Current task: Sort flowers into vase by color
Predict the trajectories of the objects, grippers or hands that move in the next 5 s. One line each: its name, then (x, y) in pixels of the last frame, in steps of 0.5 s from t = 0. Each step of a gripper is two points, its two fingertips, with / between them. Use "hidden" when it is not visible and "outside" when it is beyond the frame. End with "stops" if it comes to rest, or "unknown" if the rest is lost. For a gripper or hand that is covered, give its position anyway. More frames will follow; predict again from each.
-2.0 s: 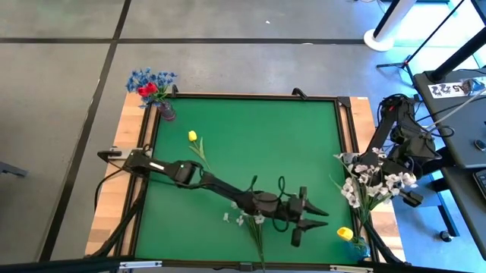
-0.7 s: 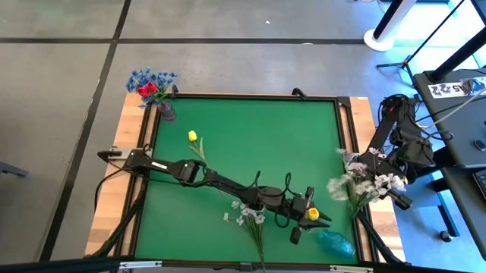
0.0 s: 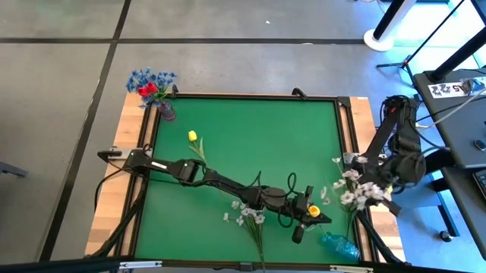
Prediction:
blue glass vase: (340, 246) (341, 246) (342, 249) (343, 251) (343, 251) (343, 251) (343, 251) (344, 254) (345, 255) (344, 255) (328, 241)
yellow tulip: (323, 224) (323, 227) (322, 227) (321, 227) (321, 227) (321, 227) (320, 230) (319, 234) (319, 234) (318, 235) (311, 224)
white flower bunch: (357, 196) (351, 196) (336, 174) (327, 166) (320, 168) stops
robot's left gripper: (330, 222)/(330, 222) (331, 224)/(331, 224) (328, 223)/(327, 230) (327, 226)/(326, 234) (327, 225)/(326, 234) (326, 225)/(324, 233) (321, 227)/(320, 236) (319, 230)/(318, 239) (319, 230)/(318, 238) (318, 231)/(317, 239) (321, 224)/(321, 233)
robot's right gripper: (351, 213)/(351, 213) (347, 211)/(347, 211) (331, 190)/(331, 190) (327, 168)/(328, 168) (324, 183)/(328, 173) (335, 227)/(336, 213) (337, 249)/(338, 234) (334, 254)/(334, 238) (334, 262)/(333, 245) (329, 258)/(329, 244) (312, 244)/(312, 235)

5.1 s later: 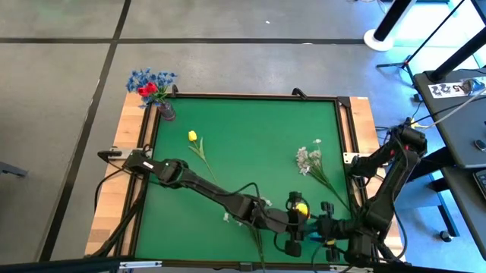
blue glass vase: (323, 238) (311, 220) (302, 207) (300, 207) stops
yellow tulip: (309, 221) (311, 218) (307, 209) (306, 211) (305, 215) (301, 219) (306, 223) stops
white flower bunch: (318, 170) (318, 170) (318, 170) (318, 170) (318, 170) (318, 170) (318, 170) (310, 164) (302, 157) (295, 151) (305, 168)
robot's left gripper: (320, 220)/(320, 230) (314, 210)/(314, 219) (306, 201)/(306, 209) (305, 198)/(305, 209) (302, 203)/(303, 214) (298, 200)/(298, 212) (297, 203)/(296, 214) (284, 210)/(283, 222) (262, 212)/(261, 224) (253, 212)/(254, 222) (248, 217)/(251, 227)
robot's right gripper: (308, 238)/(308, 229) (296, 211)/(298, 204) (294, 201)/(297, 193) (291, 204)/(295, 193) (301, 220)/(303, 200) (311, 205)/(317, 186) (315, 187)/(324, 170) (314, 176)/(323, 166) (310, 174)/(312, 171) (294, 158)/(294, 158) (309, 171)/(309, 171)

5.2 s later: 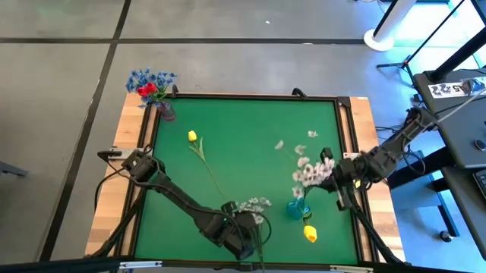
white flower bunch: (310, 175) (305, 184) (293, 191) (294, 194) stops
white flower bunch: (251, 223) (251, 223) (254, 222) (266, 216) (271, 213) (273, 213) (274, 212) (270, 188) (244, 145) (277, 141) (308, 116)
robot's left gripper: (246, 222)/(249, 232) (243, 227)/(249, 235) (242, 233)/(249, 239) (254, 227)/(262, 231) (264, 211)/(265, 212) (267, 218)/(272, 222) (271, 219)/(277, 224) (257, 201)/(257, 201) (229, 164)/(229, 164) (255, 149)/(255, 149) (294, 123)/(294, 123)
robot's right gripper: (306, 182)/(306, 181) (306, 194)/(303, 184) (309, 202)/(302, 181) (313, 201)/(305, 179) (318, 196)/(310, 175) (320, 192)/(312, 172) (319, 191)/(312, 172) (331, 187)/(320, 166) (321, 180)/(316, 160) (304, 173)/(303, 156) (298, 147)/(300, 131)

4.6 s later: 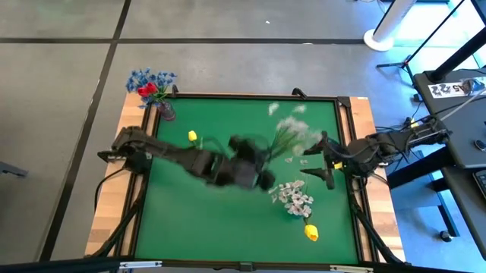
yellow tulip: (202, 157) (202, 157) (202, 157) (202, 157) (202, 157) (202, 157) (202, 157) (202, 157) (202, 157) (206, 157) (221, 154)
white flower bunch: (286, 142) (313, 109) (309, 117) (306, 118) (303, 128) (331, 151) (351, 156) (348, 170) (356, 180) (340, 196) (319, 202)
robot's left gripper: (267, 149)/(267, 149) (296, 119)/(296, 119) (292, 122)/(292, 122) (293, 131)/(293, 131) (291, 135)/(291, 141) (255, 167)/(255, 175) (228, 187)/(230, 193) (209, 187)/(214, 191) (207, 168)/(212, 169) (210, 161)/(215, 162) (221, 159)/(221, 159)
robot's right gripper: (301, 172)/(300, 156) (299, 135)/(304, 120) (304, 126)/(306, 109) (295, 130)/(295, 116) (292, 129)/(292, 128) (326, 162)/(326, 161) (333, 163)/(333, 162) (334, 173)/(334, 172) (341, 185)/(341, 184) (327, 198)/(327, 197) (316, 205)/(311, 200)

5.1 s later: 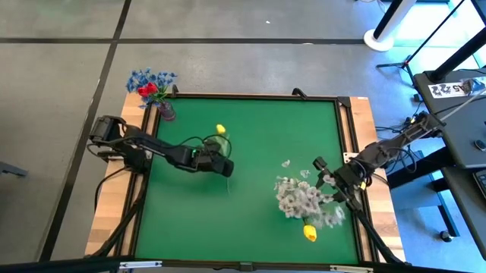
yellow tulip: (308, 224) (307, 224) (308, 224) (308, 224) (308, 224) (308, 224) (308, 224) (308, 224) (308, 224) (312, 225) (319, 226)
yellow tulip: (224, 153) (227, 152) (227, 150) (237, 143) (258, 131) (280, 139) (291, 148) (299, 153) (322, 156) (342, 166) (335, 163)
white flower bunch: (293, 196) (292, 194) (292, 196) (292, 197) (292, 197) (292, 197) (292, 197) (292, 197) (293, 198) (297, 204) (300, 211)
white flower bunch: (314, 203) (313, 193) (311, 191) (310, 195) (310, 196) (311, 196) (311, 196) (311, 196) (312, 198) (315, 202) (318, 205)
robot's left gripper: (225, 158)/(225, 158) (228, 149)/(228, 149) (226, 146)/(233, 149) (238, 143)/(239, 143) (259, 122)/(259, 122) (283, 141)/(283, 141) (284, 148)/(284, 149) (279, 145)/(281, 154) (266, 162)/(270, 171) (267, 190)/(267, 198) (267, 188)/(268, 194)
robot's right gripper: (316, 205)/(310, 197) (323, 198)/(312, 182) (322, 194)/(312, 177) (329, 186)/(320, 168) (306, 159)/(308, 142) (281, 156)/(283, 139) (284, 147)/(285, 135) (296, 139)/(296, 138) (317, 146)/(317, 146) (343, 174)/(343, 174) (349, 179)/(349, 179)

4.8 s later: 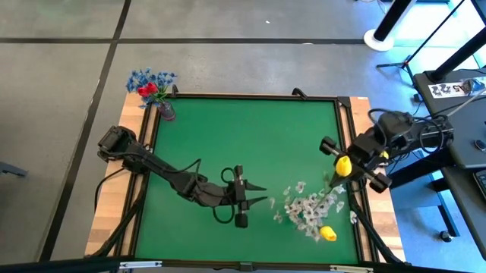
yellow tulip: (333, 180) (339, 138) (326, 150) (318, 172) (322, 171) (311, 179) (312, 185) (313, 187) stops
robot's left gripper: (267, 190)/(267, 197) (268, 182)/(269, 188) (269, 176)/(270, 183) (269, 177)/(270, 183) (270, 179)/(271, 186) (256, 176)/(255, 183) (253, 180)/(252, 187) (247, 166)/(247, 172) (249, 133)/(249, 136) (242, 154)/(242, 155) (215, 134)/(215, 135)
robot's right gripper: (332, 187)/(332, 187) (351, 137)/(351, 137) (316, 156)/(316, 155) (315, 173)/(315, 173) (322, 172)/(322, 172) (307, 184)/(306, 183) (321, 194)/(312, 183) (327, 178)/(319, 160) (297, 150)/(296, 147) (313, 143)/(313, 143) (323, 143)/(323, 143)

